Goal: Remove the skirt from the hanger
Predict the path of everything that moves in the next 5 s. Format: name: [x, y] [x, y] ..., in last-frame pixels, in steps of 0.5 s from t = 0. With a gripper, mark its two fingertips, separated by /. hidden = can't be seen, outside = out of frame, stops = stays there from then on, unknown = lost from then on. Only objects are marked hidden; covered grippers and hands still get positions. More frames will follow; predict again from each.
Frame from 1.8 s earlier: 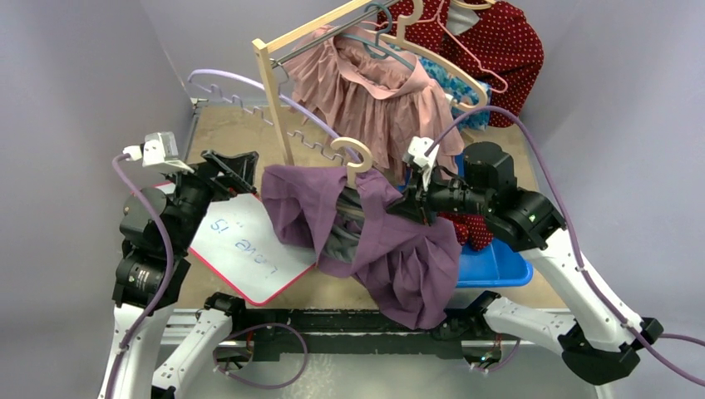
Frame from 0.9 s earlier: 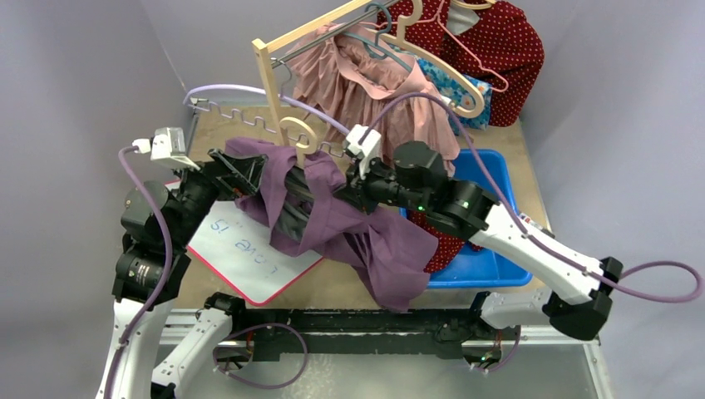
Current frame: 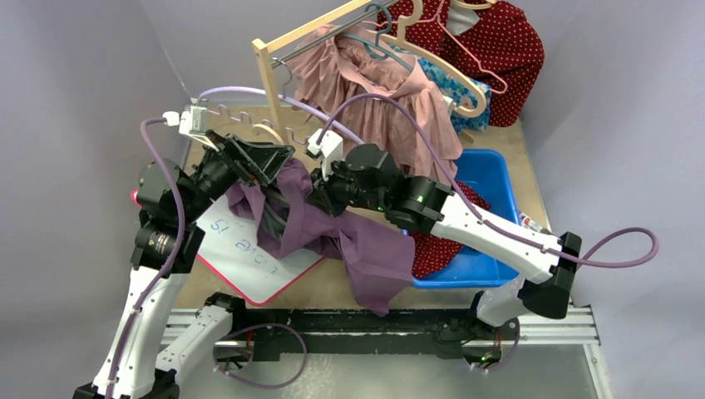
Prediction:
purple skirt: [325, 227] [319, 227] [316, 227] [314, 229] [310, 229] [312, 229] [316, 229] [318, 229] [336, 229] [338, 229] [324, 229]
beige wooden hanger: [275, 180] [272, 182] [269, 185] [267, 189] [266, 190] [262, 191] [258, 192] [249, 191] [243, 202] [267, 201] [300, 192]
lavender hanger with hooks: [283, 116] [292, 120] [290, 119] [283, 116] [292, 120] [292, 120] [292, 120] [293, 121] [295, 122] [296, 125] [298, 128]
robot's left gripper: [274, 143]/[292, 146] [276, 143]/[286, 144] [274, 144]/[277, 144] [267, 144]/[271, 144] [263, 145]/[267, 145] [258, 146]/[262, 146] [247, 149]/[251, 148] [224, 142]/[229, 142] [208, 144]/[213, 144] [225, 136]/[229, 136] [257, 129]/[259, 130]
robot's right gripper: [306, 197]/[308, 195] [303, 199]/[304, 197] [296, 199]/[307, 187] [326, 229]/[346, 205] [348, 244]/[360, 231] [364, 228]/[364, 228] [392, 219]/[392, 219] [413, 215]/[413, 215] [432, 217]/[432, 217] [410, 213]/[410, 213] [379, 201]/[379, 201]

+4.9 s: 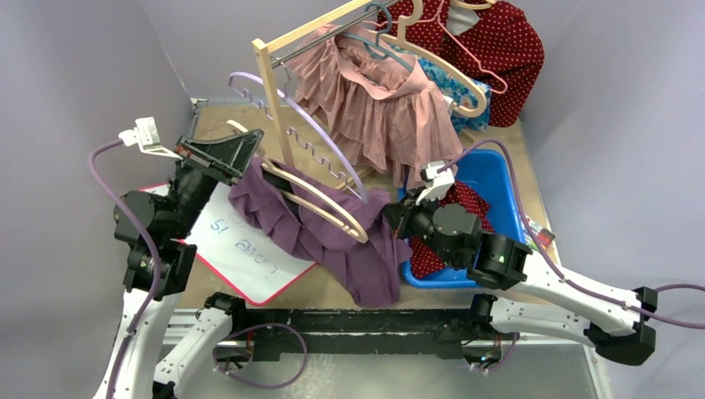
purple skirt: [325, 229] [319, 227] [315, 224] [315, 222] [313, 220] [308, 217] [318, 221] [334, 223] [408, 191] [457, 166] [502, 184]
beige wooden hanger: [301, 191] [297, 200] [294, 205] [290, 199] [289, 187] [296, 162] [266, 170] [235, 179] [221, 188] [223, 185] [230, 179]
robot's left gripper: [256, 129]/[258, 129] [246, 135]/[246, 139] [255, 140]/[256, 143] [248, 134]/[246, 137] [226, 123]/[224, 124] [225, 99]/[222, 98] [166, 100]/[161, 101] [156, 132]/[158, 130] [144, 142]/[147, 140] [151, 137]/[155, 135] [162, 129]/[166, 127]
robot's right gripper: [381, 204]/[381, 204] [382, 196]/[382, 196] [362, 186]/[362, 186] [350, 181]/[350, 181] [349, 168]/[349, 168] [318, 179]/[318, 179] [324, 177]/[324, 177] [386, 171]/[386, 171] [470, 110]/[470, 110] [576, 77]/[576, 77] [635, 79]/[635, 79]

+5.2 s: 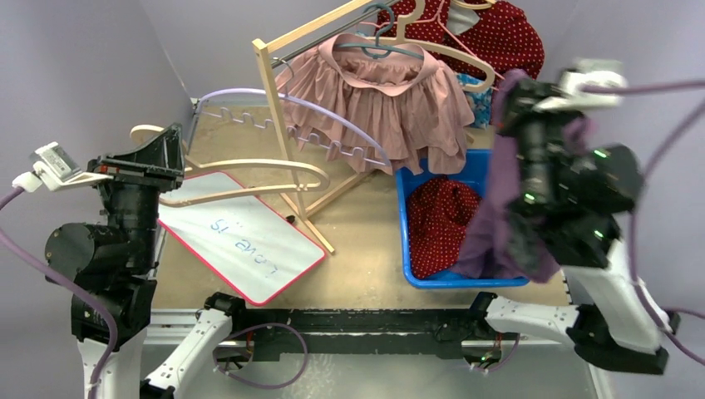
purple skirt: [524, 193] [430, 196] [488, 231] [457, 228] [450, 236] stops
beige wooden hanger: [233, 176] [233, 179] [233, 179] [236, 182] [238, 186] [244, 182] [245, 183] [244, 184] [245, 187] [250, 188] [258, 186]
lavender hanger with hooks: [294, 122] [276, 115] [308, 121] [286, 119] [304, 124] [288, 120] [305, 126] [292, 121] [305, 128] [294, 124] [305, 133]
robot's left gripper: [171, 125]/[175, 122] [172, 127]/[177, 125] [173, 127]/[178, 125] [178, 129]/[182, 127] [181, 132]/[185, 130] [193, 127]/[197, 125] [192, 128]/[196, 126] [191, 129]/[195, 128] [192, 131]/[197, 129] [210, 132]/[215, 131] [232, 128]/[237, 128]
robot's right gripper: [510, 69]/[510, 69] [472, 120]/[472, 120] [514, 155]/[514, 155] [448, 167]/[448, 167] [455, 195]/[455, 195] [454, 217]/[454, 217] [465, 198]/[473, 210] [428, 188]/[447, 191] [412, 221]/[426, 226] [421, 195]/[445, 199] [410, 206]/[425, 178]

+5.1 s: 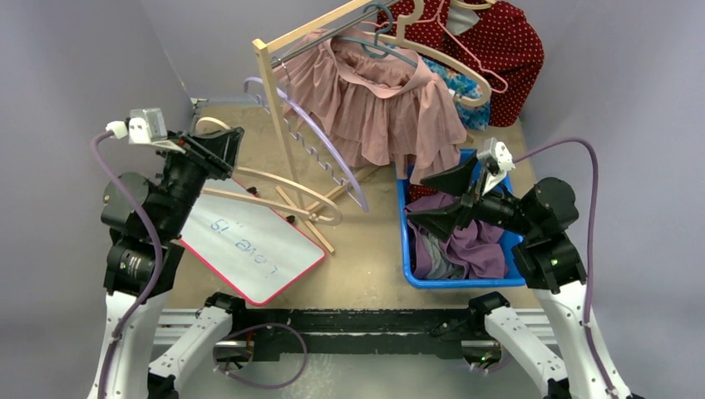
beige wooden hanger: [259, 185] [268, 191] [271, 198] [272, 200] [273, 203] [283, 203] [315, 206] [335, 202] [348, 200] [387, 151] [365, 117]
lavender hanger with hooks: [307, 134] [293, 127] [302, 134] [300, 133] [301, 135] [302, 137] [303, 140] [302, 141] [302, 143] stops
robot's left gripper: [235, 127]/[240, 127] [249, 129]/[255, 128] [261, 142]/[266, 141] [262, 143]/[267, 143] [259, 144]/[271, 143] [238, 140]/[268, 142] [229, 138]/[260, 141] [229, 139]/[260, 141] [225, 143]/[258, 145] stops
robot's right gripper: [408, 211]/[419, 180] [351, 233]/[358, 209] [335, 227]/[342, 212] [327, 223]/[332, 213] [326, 219]/[326, 218] [343, 223]/[343, 223] [368, 220]/[368, 219] [399, 222]/[399, 221] [406, 210]/[406, 209] [445, 185]/[446, 185] [422, 158]/[422, 157]

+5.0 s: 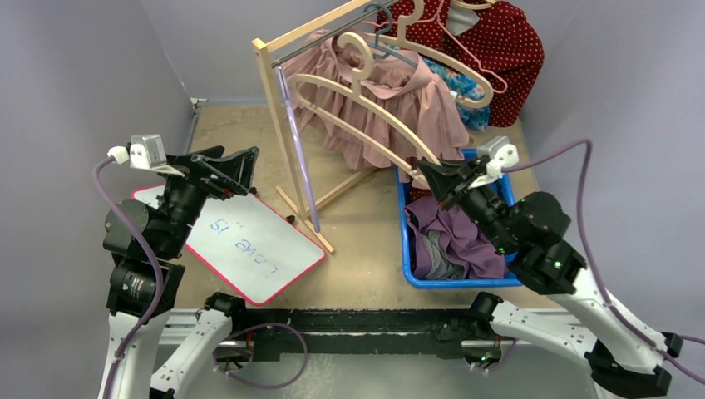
beige wooden hanger: [362, 115] [342, 105] [328, 96] [319, 92] [310, 91] [298, 94] [292, 103] [292, 112] [307, 122] stops
lavender hanger with hooks: [297, 145] [298, 135] [299, 129] [291, 118] [291, 121] [287, 120] [293, 122] [291, 127] [295, 130] stops
robot's right gripper: [417, 157]/[418, 157] [389, 155]/[390, 155] [380, 153]/[381, 152] [367, 149]/[368, 148] [358, 148]/[359, 148] [347, 150]/[348, 150] [349, 151]/[349, 151] [344, 166]/[351, 158] [357, 186]/[382, 165] [409, 194]/[441, 172] [409, 125]/[452, 114]

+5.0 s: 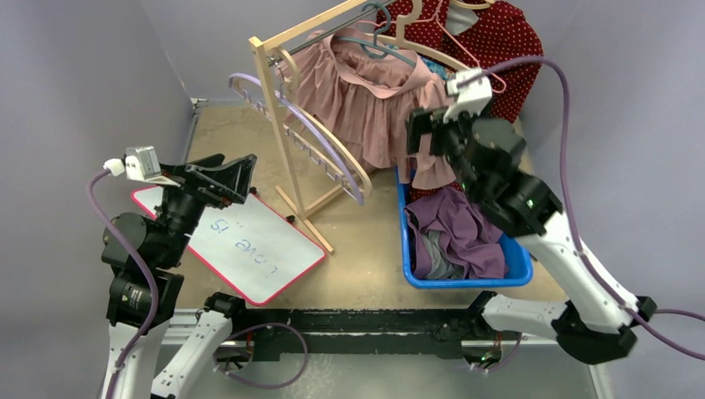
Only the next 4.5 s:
pink ruffled skirt: [377, 103] [377, 103] [376, 102] [372, 100] [363, 99] [368, 100] [353, 96] [349, 83] [358, 92] [365, 172]
teal plastic hanger: [374, 45] [374, 45] [374, 45] [370, 42] [365, 41] [366, 44] [359, 46] [368, 46] [381, 58] [376, 131]
robot's left gripper: [222, 153]/[253, 154] [219, 160]/[252, 161] [220, 163]/[254, 164] [230, 164]/[262, 169] [239, 163]/[268, 170] [231, 163]/[259, 168] [232, 163]/[259, 168] [227, 166]/[255, 170] [227, 168]/[256, 171] [240, 171]/[268, 171]
robot's right gripper: [409, 118]/[453, 108] [417, 78]/[453, 67] [422, 74]/[451, 60] [403, 86]/[416, 76] [388, 99]/[396, 91] [387, 89]/[389, 87] [375, 93]/[377, 91] [368, 86]/[371, 84] [385, 108]/[387, 106] [390, 171]/[392, 169]

